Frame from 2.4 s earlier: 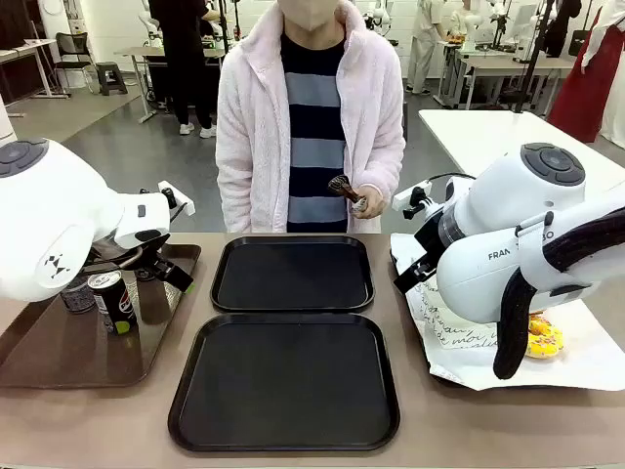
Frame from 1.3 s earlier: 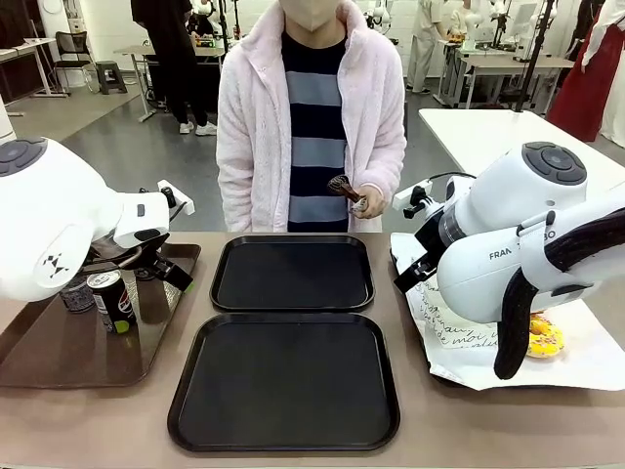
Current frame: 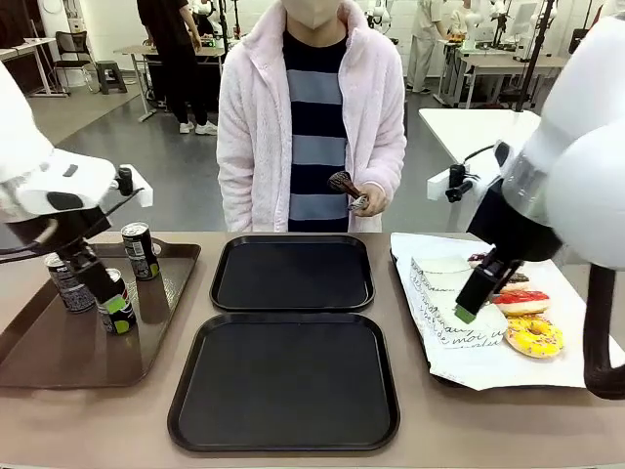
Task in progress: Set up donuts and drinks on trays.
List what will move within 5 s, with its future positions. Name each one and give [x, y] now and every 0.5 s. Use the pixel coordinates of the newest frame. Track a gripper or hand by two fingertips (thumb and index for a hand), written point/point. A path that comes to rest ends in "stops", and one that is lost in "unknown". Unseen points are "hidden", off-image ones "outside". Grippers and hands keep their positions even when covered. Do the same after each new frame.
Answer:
purple glazed donut: [492, 262] [492, 262] [492, 262] [492, 262] [492, 262] [492, 262] [492, 262] [492, 262] [488, 263] [485, 240] [466, 206]
metal tongs: [350, 191] [348, 191] [346, 192] [346, 192] [346, 194] [346, 195] [384, 198] [493, 201] [531, 222] [516, 216] [456, 208]
human hand on the left: outside outside outside outside outside outside outside outside outside [251, 232]/[243, 239] [352, 223]/[358, 231]
human hand on the right: [357, 191]/[355, 210] [356, 191]/[353, 210] [355, 191]/[351, 211] [355, 191]/[351, 211] [355, 192]/[350, 212] [355, 193]/[350, 213] [399, 192]/[400, 211] [496, 190]/[512, 205] [530, 214]/[544, 229] [523, 201]/[539, 212] [444, 203]/[450, 216]
robot's left gripper: [119, 307]/[95, 275] [110, 306]/[87, 274] [105, 271]/[75, 263] [13, 228]/[6, 256] outside outside outside outside outside outside outside
robot's right gripper: [493, 282]/[460, 314] [501, 281]/[468, 315] [527, 275]/[500, 270] [614, 298]/[622, 262] outside outside outside stops

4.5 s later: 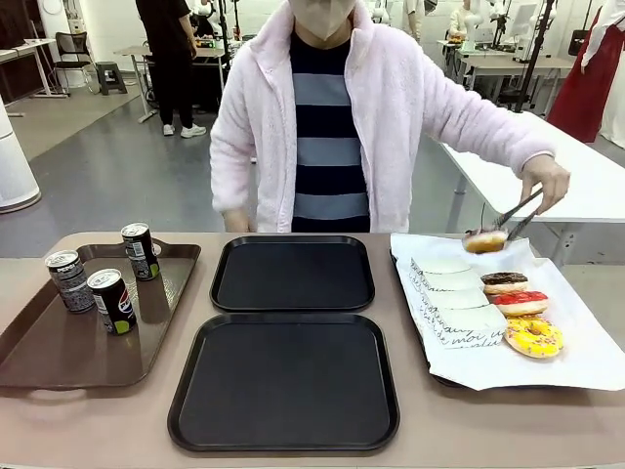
purple glazed donut: [485, 240] [466, 206] [452, 187] [355, 197] [297, 209] [297, 224] [311, 243] [325, 263] [331, 271] stops
white paper holder with script: [441, 271] [441, 271] [430, 269] [345, 242] [296, 230] [301, 239] [314, 258] [328, 277] [333, 284] stops
metal tongs: [516, 216] [456, 208] [442, 200] [377, 198] [345, 190] [363, 171] [359, 173] [355, 175] [352, 175] [353, 180] [408, 201]
human hand on the left: [251, 232]/[243, 239] [352, 223]/[358, 231] [408, 255]/[414, 271] [323, 224]/[329, 241] [272, 210]/[279, 228] [274, 220]/[281, 238] [255, 225]/[256, 239] [236, 230]/[232, 240] outside outside outside
human hand on the right: [523, 201]/[539, 212] [444, 203]/[450, 216] [428, 198]/[436, 212] [382, 193]/[384, 208] [356, 187]/[355, 204] [360, 180]/[360, 201] [353, 181]/[352, 202] [347, 182]/[343, 202] [343, 181]/[338, 201] [344, 181]/[345, 204] [411, 196]/[427, 213]
robot's left gripper: outside outside [4, 220]/outside [53, 241]/[5, 241] [52, 237]/[5, 237] [65, 245]/[17, 241] [112, 257]/[64, 252] [128, 272]/[80, 271] [128, 294]/[81, 293] [119, 294]/[101, 293] [118, 296]/[99, 295]

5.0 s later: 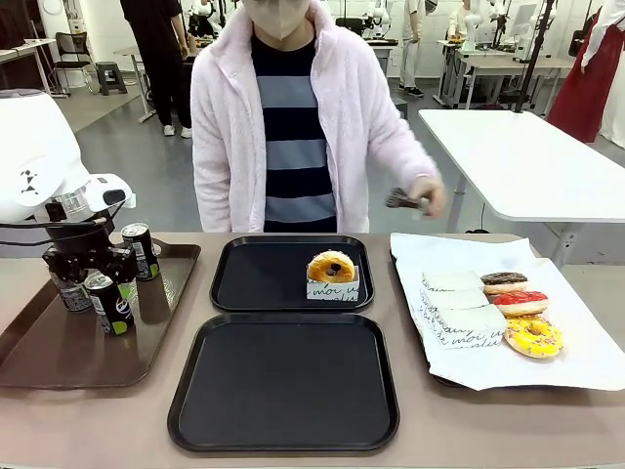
black Pepsi can: [109, 304] [89, 276] [59, 239] [72, 247] [123, 265] [179, 289] [187, 289] [211, 276] [228, 256] [210, 268] [146, 293]
chocolate glazed donut: [505, 283] [505, 284] [503, 276] [493, 236] [466, 200] [451, 191] [400, 174] [315, 178] [292, 207] [312, 233] [336, 327]
white paper holder with script: [452, 287] [452, 287] [452, 287] [452, 287] [452, 286] [429, 270] [332, 216] [279, 220] [290, 222] [316, 248] [337, 346]
metal tongs: [408, 201] [520, 238] [512, 248] [491, 223] [459, 195] [447, 191] [411, 183] [346, 182] [336, 192] [360, 180] [389, 180]
human hand on the left: outside outside outside [296, 215]/[297, 224] [405, 242]/[415, 252] [406, 252]/[405, 268] [307, 197]/[310, 216] [258, 199]/[261, 217] [268, 202]/[272, 219] [291, 225]/[294, 247] [310, 303]/[309, 338]
human hand on the right: [411, 196]/[427, 213] [506, 226]/[530, 235] [502, 236]/[524, 244] [482, 213]/[500, 223] [448, 192]/[464, 202] [437, 190]/[448, 201] [414, 184]/[415, 200] [361, 178]/[362, 194] [350, 184]/[348, 199] [372, 182]/[372, 200] [385, 182]/[384, 201]
robot's left gripper: [118, 296]/[99, 295] [105, 267]/[74, 266] [74, 232]/[39, 230] [80, 237]/[46, 235] [142, 255]/[110, 253] [199, 285]/[169, 278] [200, 287]/[170, 279] [226, 273]/[197, 267] [246, 246]/[220, 244] [223, 266]/[199, 258] [156, 292]/[134, 280]

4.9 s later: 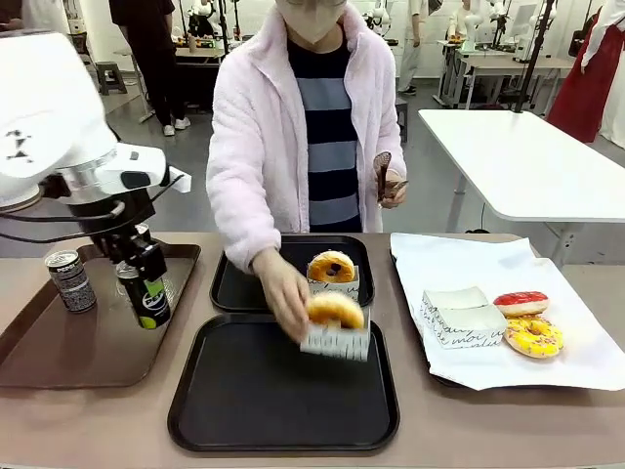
black Pepsi can: [144, 293] [155, 293] [159, 292] [214, 269] [245, 262] [253, 269] stops
chocolate glazed donut: [335, 315] [340, 375] [341, 387] stops
red glazed donut: [520, 304] [520, 304] [520, 304] [520, 304] [520, 304] [520, 304] [520, 304] [520, 306] [500, 255] [468, 224] [449, 211]
white paper holder with script: [336, 336] [339, 387] [340, 397] stops
metal tongs: [388, 179] [393, 183] [371, 184] [349, 181] [347, 184] [395, 195] [486, 239] [540, 274] [501, 240] [460, 218] [440, 209]
human hand on the left: [309, 297]/[309, 334] [314, 325]/[309, 352] [290, 190]/[281, 199] [279, 191]/[272, 199] [275, 193]/[268, 201] [279, 205]/[272, 211] [286, 209]/[280, 214] [290, 210]/[284, 217] [297, 203]/[290, 211] [346, 202]/[345, 212] [410, 254]/[406, 266]
human hand on the right: [384, 182]/[383, 201] [388, 183]/[387, 202] [371, 188]/[370, 207] [353, 186]/[351, 205] [351, 187]/[349, 207] [395, 191]/[403, 212] [475, 230]/[498, 246] [523, 259]/[553, 269] [489, 232]/[510, 235] [450, 212]/[467, 216] [429, 203]/[443, 210]
robot's left gripper: [156, 291]/[135, 279] [168, 292]/[147, 279] [172, 289]/[151, 277] [225, 266]/[204, 257] [256, 258]/[235, 250] [271, 266]/[236, 254] [271, 267]/[236, 255] [275, 256]/[237, 246] [222, 273]/[183, 256] [175, 298]/[138, 280] [181, 295]/[143, 276]

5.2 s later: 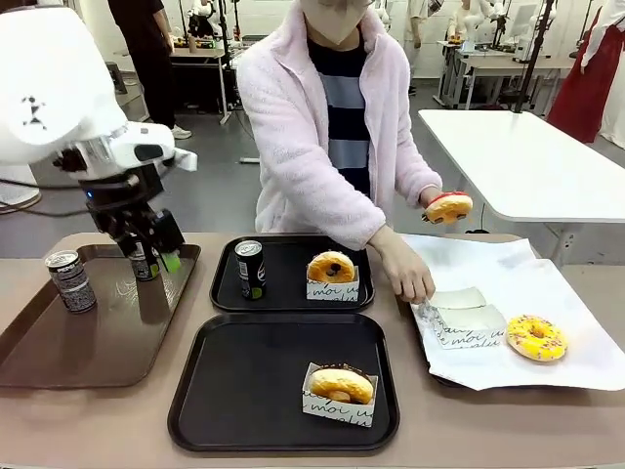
silver patterned Pepsi can: [70, 281] [70, 281] [70, 281] [70, 281] [70, 281] [70, 281] [70, 281] [70, 281] [71, 281] [31, 272] [5, 268]
red glazed donut: [448, 207] [430, 201] [356, 189] [302, 200] [318, 200] [345, 330] stops
white paper holder with script: [452, 306] [381, 220] [311, 218] [299, 218] [313, 220] [341, 344] stops
metal tongs: [438, 207] [424, 201] [375, 192] [349, 189] [384, 180] [411, 191] [401, 193] [368, 194] [357, 193] [401, 212] [478, 245]
human hand on the left: [432, 288]/[424, 300] [357, 206]/[355, 224] [289, 200]/[291, 218] [274, 200]/[279, 219] [291, 200]/[294, 219] [322, 313]/[311, 338] [322, 230]/[318, 245] [273, 210]/[267, 216] [270, 206]/[263, 212] [271, 203]/[265, 210] [276, 200]/[270, 207]
human hand on the right: [426, 200]/[439, 208] [413, 195]/[423, 206] [384, 187]/[389, 204] [363, 181]/[360, 194] [385, 188]/[385, 208] [406, 192]/[405, 211] [395, 194]/[394, 214] [366, 198]/[364, 217] [355, 195]/[353, 214] [388, 203]/[401, 221] [455, 230]/[476, 243]
robot's left gripper: [170, 268]/[131, 254] [84, 232]/[38, 227] [72, 234]/[24, 233] [71, 239]/[23, 237] [76, 259]/[31, 258] [86, 269]/[42, 269] [90, 271]/[47, 270] [74, 277]/[69, 277] [71, 276]/[70, 276] [41, 254]/[12, 249] [12, 258]/outside

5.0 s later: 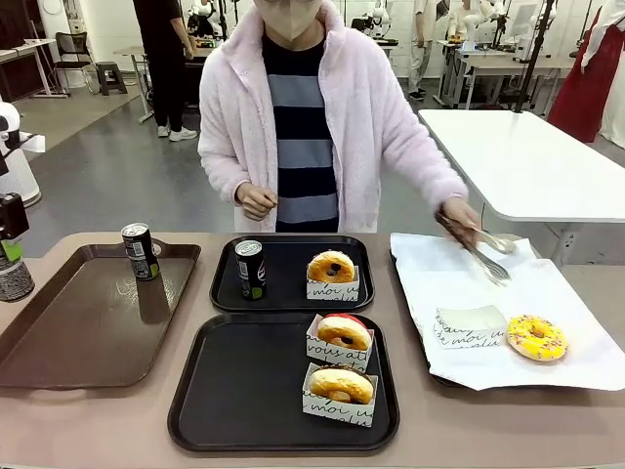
silver patterned Pepsi can: [5, 268] [31, 274] [96, 292] [166, 314] [213, 330] [227, 337] stops
yellow sprinkled donut: [536, 338] [534, 338] [518, 311] [484, 246] [464, 205] [464, 201] [442, 188] [406, 187] [363, 197] [320, 206] [324, 233]
white paper holder with script: [470, 327] [470, 327] [469, 327] [466, 326] [465, 319] [467, 301] [369, 237] [318, 210] [315, 214] [312, 219] [325, 242]
metal tongs: [478, 245] [514, 277] [499, 268] [459, 228] [435, 203] [435, 201] [424, 194] [410, 186] [396, 178] [382, 170] [395, 175]
human hand on the left: [276, 200]/[270, 207] [277, 199]/[272, 206] [302, 205]/[299, 213] [360, 218]/[364, 231] [410, 240]/[417, 256] [445, 275]/[450, 291] [349, 217]/[353, 237] [296, 189]/[300, 209] [292, 196]/[297, 215] [289, 203]/[294, 220] [302, 223]/[301, 237]
human hand on the right: [455, 230]/[476, 243] [489, 258]/[510, 268] [479, 254]/[497, 262] [439, 221]/[456, 230] [415, 200]/[431, 211] [415, 198]/[430, 209] [408, 190]/[418, 205] [400, 186]/[405, 202] [394, 184]/[394, 199] [387, 182]/[382, 197] [387, 181]/[382, 198]
robot's left gripper: [12, 258]/outside [21, 259]/outside [109, 305]/[89, 291] [192, 331]/[173, 311] [227, 336]/[209, 318] [239, 343]/[222, 325] [242, 345]/[220, 319] [244, 345]/[218, 315] [234, 315]/[201, 288] [215, 296]/[180, 271] [214, 299]/[179, 274]

